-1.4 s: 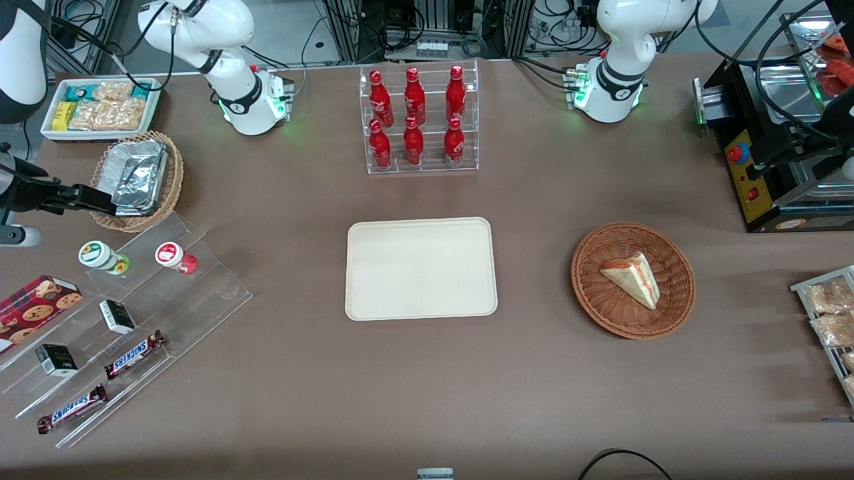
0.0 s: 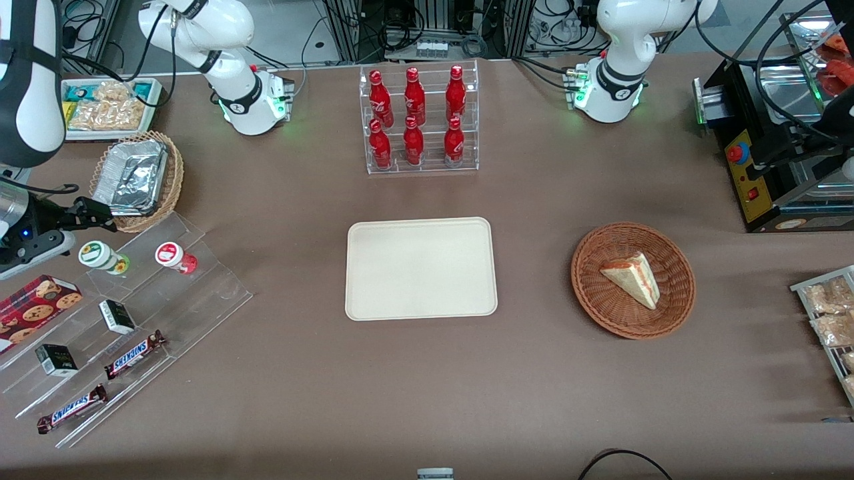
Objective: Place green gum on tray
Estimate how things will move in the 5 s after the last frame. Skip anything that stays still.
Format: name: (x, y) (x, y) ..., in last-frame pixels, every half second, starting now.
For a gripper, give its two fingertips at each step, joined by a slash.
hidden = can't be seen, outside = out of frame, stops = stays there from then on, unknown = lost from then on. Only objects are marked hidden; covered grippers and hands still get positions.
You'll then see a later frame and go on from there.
green and white gum bottle: (103, 257) (103, 257) (103, 257) (103, 257) (103, 257) (99, 257) (105, 260) (163, 262) (225, 257) (292, 250) hidden
gripper: (70, 250)/(114, 229) (61, 263)/(101, 236) (65, 265)/(103, 239) (75, 265)/(112, 239) (86, 260)/(109, 245) (82, 261)/(105, 245) (86, 263)/(110, 246) (143, 264)/(167, 249) (208, 255)/(233, 243) (276, 246)/(301, 238) (340, 244)/(364, 239)

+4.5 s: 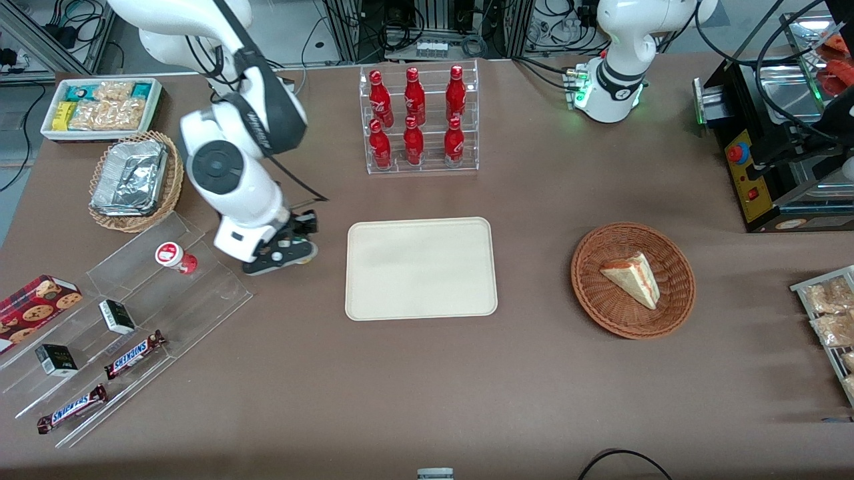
green and white gum bottle: (299, 249) hidden hidden (415, 256) stops
gripper: (282, 246)/(307, 238) (345, 243)/(369, 238) (379, 242)/(402, 240) (402, 248)/(425, 249) (408, 252)/(429, 252) (403, 253)/(435, 254) (407, 252)/(442, 253) (397, 245)/(433, 240) (339, 240)/(379, 229) (264, 254)/(306, 238) (188, 267)/(231, 250)

